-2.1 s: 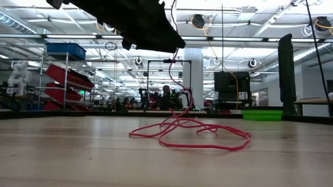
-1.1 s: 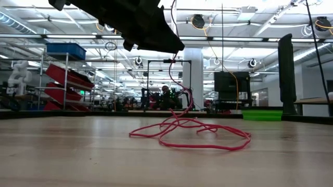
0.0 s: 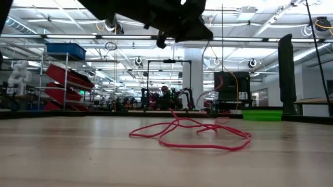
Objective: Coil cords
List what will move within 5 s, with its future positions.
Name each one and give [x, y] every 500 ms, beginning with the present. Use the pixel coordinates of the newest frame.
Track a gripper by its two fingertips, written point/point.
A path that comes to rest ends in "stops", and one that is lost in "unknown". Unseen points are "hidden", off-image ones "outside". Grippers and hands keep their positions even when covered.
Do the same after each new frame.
red cord: [199, 123] [197, 121] [194, 120] [193, 119] [194, 119] [194, 119] [194, 119] [195, 120] [197, 120] stops
robot's left gripper: [211, 37]/[211, 37] [217, 48]/[218, 47] [189, 47]/[196, 43] [172, 6]/[181, 2] [177, 1]/outside [182, 17]/[190, 16] [182, 12]/[189, 11] [189, 16]/[189, 16] [196, 12]/[196, 12] [200, 1]/[201, 0] outside

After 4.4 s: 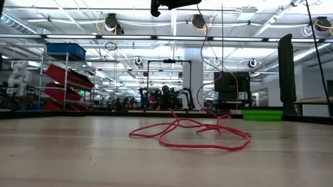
red cord: [199, 119] [199, 119] [196, 121] [193, 121] stops
black spool: hidden [187, 3] [192, 9] [199, 6] [204, 1] hidden hidden hidden hidden hidden hidden
robot's left gripper: [200, 1]/[200, 1] outside outside [185, 1]/[186, 1] [188, 1]/[188, 1] outside [187, 2]/[192, 0] [162, 34]/[168, 36] [176, 40]/[183, 40] [185, 49]/[193, 49] [182, 53]/[193, 53]
robot's right gripper: outside outside [198, 9]/[198, 9] [208, 4]/[208, 4] outside outside outside outside stops

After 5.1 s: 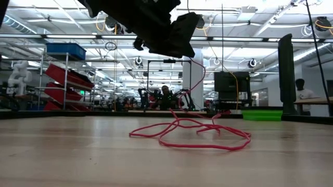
red cord: [194, 119] [194, 119] [194, 119] [198, 118] [201, 117] [201, 116] [202, 114] [204, 112] [203, 110] [200, 112] [192, 114]
robot's left gripper: [182, 55]/[193, 55] [184, 54]/[192, 54] [188, 54]/[188, 54] [198, 46]/[198, 46] [209, 29]/[209, 29] [207, 30]/[207, 30] [208, 21]/[208, 21] [212, 11]/[212, 11] outside outside outside
robot's right gripper: outside outside outside outside outside outside outside outside outside [189, 0]/[189, 0] outside

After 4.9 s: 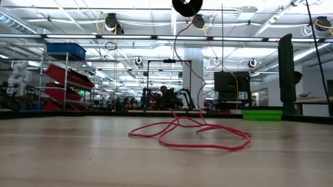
black spool: [187, 3] [197, 1] hidden hidden hidden hidden hidden hidden hidden hidden hidden
robot's left gripper: outside outside outside outside outside [174, 17]/[183, 17] [173, 22]/[181, 22] [180, 24]/[188, 24] [181, 25]/[188, 24] stops

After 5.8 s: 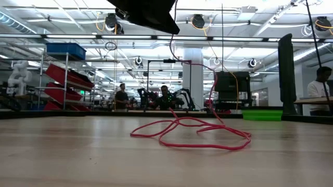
red cord: [195, 115] [193, 115] [196, 114] [192, 113] [187, 112] [181, 110] [181, 110] [190, 110] [197, 109] [198, 110] [200, 110]
black spool: hidden hidden hidden hidden [176, 8] [184, 3] hidden hidden hidden hidden hidden
robot's left gripper: [177, 32]/[177, 32] [188, 30]/[188, 30] [197, 24]/[197, 24] [191, 21]/[191, 21] outside outside [154, 7]/[155, 7] [170, 8]/[172, 8] outside outside outside
robot's right gripper: outside outside outside [182, 2]/[182, 2] [181, 3]/[181, 3] outside outside outside outside outside outside

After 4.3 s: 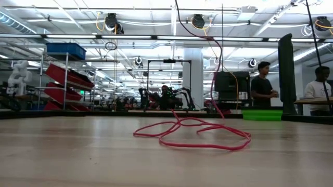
red cord: [198, 110] [199, 110] [202, 110] [205, 111] [207, 111] [207, 111] [207, 111] [207, 111] [205, 111] [202, 111] [200, 111]

